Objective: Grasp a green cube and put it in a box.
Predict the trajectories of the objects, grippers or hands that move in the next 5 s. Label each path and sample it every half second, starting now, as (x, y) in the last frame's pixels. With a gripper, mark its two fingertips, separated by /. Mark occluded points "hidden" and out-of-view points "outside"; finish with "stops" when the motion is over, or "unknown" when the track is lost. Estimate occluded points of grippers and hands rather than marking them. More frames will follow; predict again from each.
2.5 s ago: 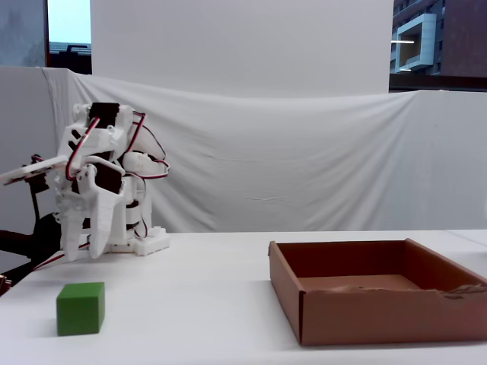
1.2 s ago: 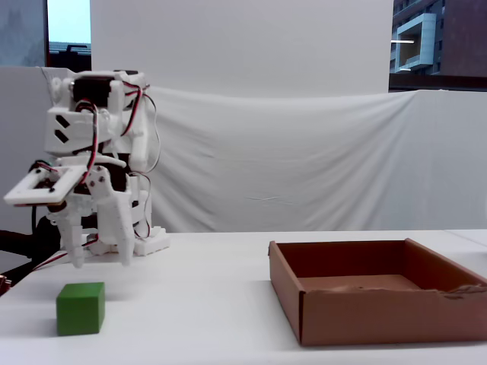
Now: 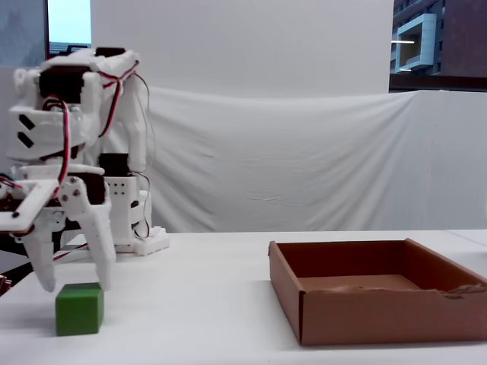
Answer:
green cube: (81, 309) (81, 309) (82, 309) (96, 292) (145, 245) (216, 218) (274, 211) (288, 228) (301, 246) (313, 261) (317, 268)
white robot gripper: (50, 290)/(106, 289) (61, 305)/(119, 304) (65, 306)/(113, 306) (78, 287)/(122, 285) (126, 241)/(169, 237) (195, 215)/(237, 208) (255, 210)/(288, 200) (268, 228)/(300, 216) (281, 245)/(312, 233) (284, 252)/(315, 240) (246, 217)/(284, 210)

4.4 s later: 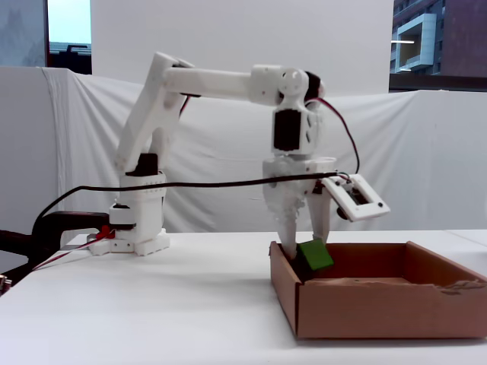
green cube: (312, 259) (316, 267) (320, 274) stops
white robot gripper: (291, 259)/(322, 246) (253, 224)/(290, 216) (209, 192)/(252, 189) (104, 211)/(146, 207) (86, 241)/(118, 238) (75, 262)/(101, 258) stops

